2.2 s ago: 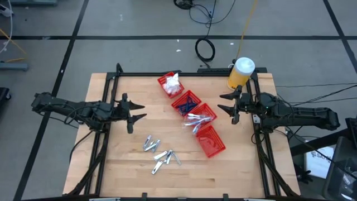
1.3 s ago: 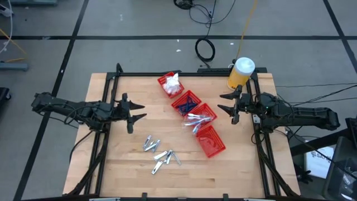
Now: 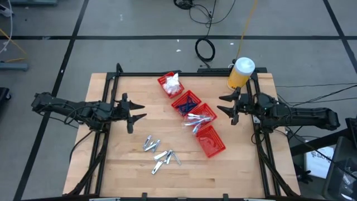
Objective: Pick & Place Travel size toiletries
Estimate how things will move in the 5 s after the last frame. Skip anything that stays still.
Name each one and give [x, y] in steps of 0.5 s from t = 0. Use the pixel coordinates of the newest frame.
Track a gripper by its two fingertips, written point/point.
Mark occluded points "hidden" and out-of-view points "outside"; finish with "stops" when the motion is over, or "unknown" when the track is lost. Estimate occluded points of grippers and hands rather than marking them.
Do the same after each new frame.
silver nail clipper: [147, 141] [147, 141] [147, 141] hidden hidden hidden hidden hidden [189, 119] [195, 123] [195, 124]
robot's left gripper: [146, 107]/[148, 114] [147, 103]/[148, 110] [149, 110]/[150, 117] [145, 132]/[149, 137] [142, 140]/[146, 144] [140, 142]/[144, 145] [143, 139]/[143, 140] [165, 119]/[165, 121] [188, 119]/[188, 120] [193, 123]/[193, 124] [193, 124]/[193, 126]
robot's right gripper: [219, 104]/[220, 96] [220, 104]/[221, 96] [220, 105]/[221, 97] [218, 105]/[219, 97] [216, 106]/[218, 98] [216, 106]/[217, 98] [216, 106]/[217, 98] [209, 113]/[209, 105] [199, 125]/[199, 116] [190, 126]/[190, 118] [190, 123]/[190, 121]

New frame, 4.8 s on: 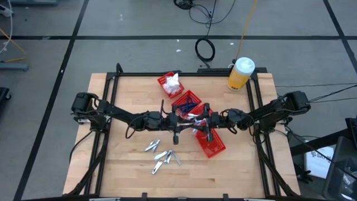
silver nail clipper: [195, 124] [195, 124] [197, 128] [211, 141] [211, 143] [207, 146] [207, 149] stops
silver nail clipper: [156, 146] [156, 146] [156, 146] [156, 146] [156, 146] [156, 146] [156, 146] [156, 146] [156, 145] [158, 143] [167, 130]
robot's left gripper: [193, 123]/[193, 125] [193, 124]/[193, 127] [182, 120]/[184, 131] [162, 118]/[167, 126] [164, 118]/[169, 126] [162, 127]/[166, 135] [149, 143]/[153, 151] [147, 142]/[151, 150] [142, 144]/[147, 150] [146, 147]/[147, 148] [151, 137]/[152, 138]
robot's right gripper: [190, 125]/[190, 119] [190, 123]/[190, 121] [196, 132]/[196, 130] [211, 143]/[211, 141] [211, 145]/[211, 141] [210, 147]/[209, 139] [210, 145]/[208, 137] stops

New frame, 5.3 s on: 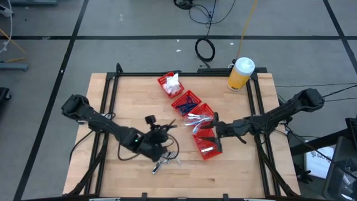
silver nail clipper: [172, 122] [187, 126] [189, 123] [189, 123] [188, 124] [187, 124] [189, 126] [199, 134] [208, 142] stops
robot's left gripper: [168, 126]/[168, 127] [186, 127]/[186, 129] [187, 123]/[187, 124] [187, 123]/[187, 124] [188, 124]/[189, 126] [189, 127]/[190, 132] [183, 137]/[183, 142] [178, 131]/[179, 136] [178, 126]/[180, 131] [178, 125]/[180, 130] [168, 132]/[169, 137]
robot's right gripper: [200, 137]/[199, 129] [192, 131]/[191, 121] [187, 132]/[186, 118] [186, 127]/[186, 119] [186, 124]/[186, 122] [187, 124]/[187, 124] [191, 123]/[191, 123] [202, 144]/[202, 144] [207, 144]/[207, 143] [207, 146]/[206, 140] [206, 146]/[204, 138]

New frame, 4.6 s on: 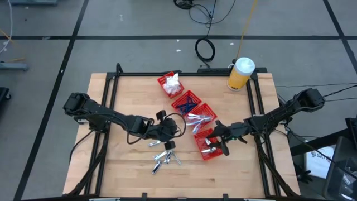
silver nail clipper: [155, 143] hidden hidden [155, 143] [156, 143] [157, 143] [173, 138] [189, 130] [197, 130] stops
robot's left gripper: [178, 125]/[180, 130] [164, 134]/[165, 139] [150, 136]/[155, 144] [151, 139]/[155, 148] [153, 141]/[154, 147] [153, 144]/[153, 145] [168, 138]/[168, 139] [187, 131]/[187, 133] [197, 131]/[197, 132] stops
robot's right gripper: [206, 146]/[205, 139] [206, 146]/[204, 138] [206, 146]/[204, 138] [206, 146]/[204, 138] [206, 146]/[204, 138] [206, 146]/[204, 138] [204, 141]/[203, 133] [204, 131]/[203, 121] [196, 133]/[195, 122] [195, 133]/[195, 127] [195, 131]/[195, 129]

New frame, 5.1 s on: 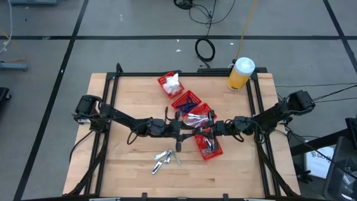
silver nail clipper: [198, 131] [201, 135] [205, 138] [208, 142] stops
silver nail clipper: [161, 155] [161, 155] [161, 155] [161, 155] [161, 155] [161, 155] hidden hidden hidden hidden [165, 142]
robot's left gripper: [197, 129]/[197, 134] [182, 121]/[184, 132] [158, 123]/[163, 130] [160, 124]/[165, 132] [160, 136]/[164, 144] [160, 148]/[163, 157] [157, 147]/[160, 156] [151, 145]/[155, 153] [143, 144]/[146, 153] [149, 147]/[150, 151] [155, 147]/[155, 147]
robot's right gripper: [195, 131]/[195, 129] [196, 136]/[195, 135] [208, 148]/[208, 146] [208, 149]/[207, 143] [206, 147]/[204, 139] stops

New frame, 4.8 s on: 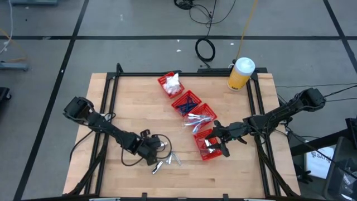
silver nail clipper: [163, 145] [169, 137] [184, 135] [186, 135] [186, 135] [196, 140] [207, 146] [206, 145] [206, 145] [205, 145] hidden
robot's left gripper: [153, 147]/[153, 148] [164, 140]/[164, 140] [181, 135]/[181, 135] [185, 135]/[185, 135] [184, 135]/[184, 135] [179, 130]/[181, 136] [175, 129]/[177, 139] stops
robot's right gripper: [206, 147]/[204, 140] [203, 142]/[202, 134] [197, 134]/[197, 126] [187, 138]/[185, 128] [184, 135]/[184, 133] [185, 132]/[185, 132] [206, 149]/[206, 148] [208, 150]/[208, 147] [208, 159]/[206, 152] [205, 166]/[203, 161] [197, 152]/[197, 146]

